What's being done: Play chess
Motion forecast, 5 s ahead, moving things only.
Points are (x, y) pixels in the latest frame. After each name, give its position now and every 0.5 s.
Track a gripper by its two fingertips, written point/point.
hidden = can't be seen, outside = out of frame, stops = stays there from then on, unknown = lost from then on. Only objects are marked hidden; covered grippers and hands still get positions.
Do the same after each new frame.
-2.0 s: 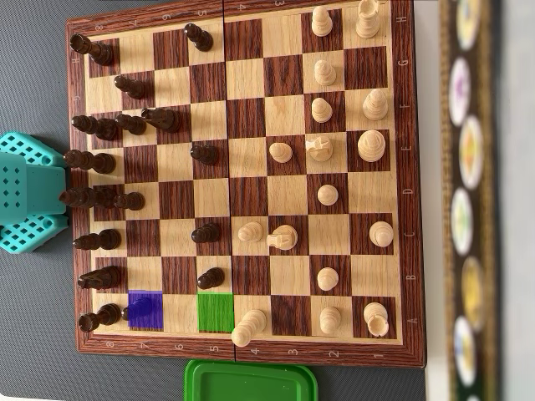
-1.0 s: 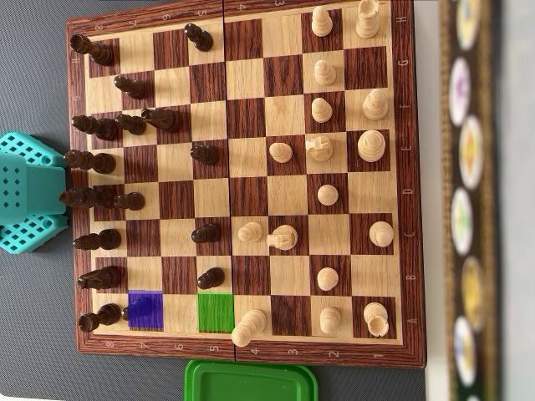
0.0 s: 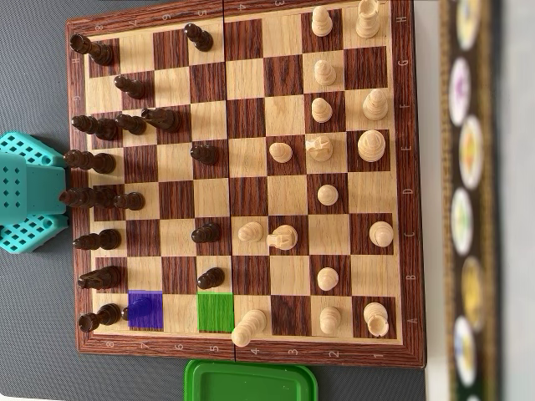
gripper: outside outside outside outside outside outside outside outside outside outside (90, 219)/(87, 233)

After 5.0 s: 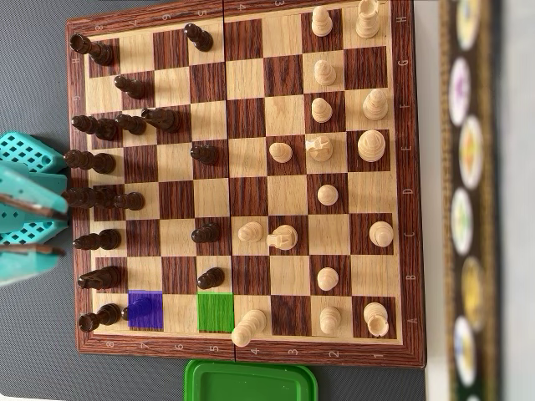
gripper: (90, 219)/(87, 233) (129, 221)/(127, 233) (163, 265)/(161, 276) (200, 290)/(198, 301) (218, 303)/(213, 327) (239, 315)/(234, 339) (247, 322)/(243, 345) (248, 315)/(244, 337) (246, 317)/(242, 339) (248, 322)/(246, 335) (250, 323)/(247, 337)

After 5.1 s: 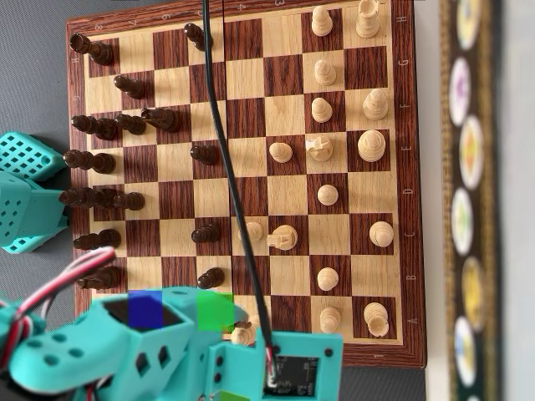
white chess queen: (246, 333) (218, 340) (199, 330) (201, 328) (200, 323) (198, 317) (206, 320) stops
gripper: (249, 324)/(246, 338) (222, 332)/(219, 345) (196, 322)/(193, 336) (198, 322)/(195, 335) (198, 314)/(196, 327) (197, 310)/(195, 323) (202, 313)/(199, 326) (202, 313)/(198, 334) (204, 322)/(199, 344) (183, 345)/(177, 372) (135, 354)/(134, 358)

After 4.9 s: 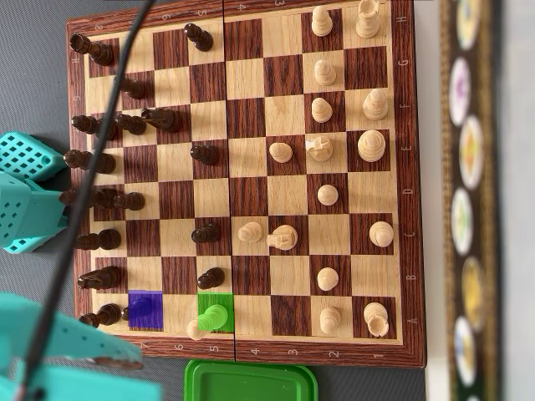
gripper: (144, 361)/(141, 372) (121, 287)/(121, 287) (125, 225)/(125, 225) (75, 97)/(74, 102) outside outside outside outside outside stops

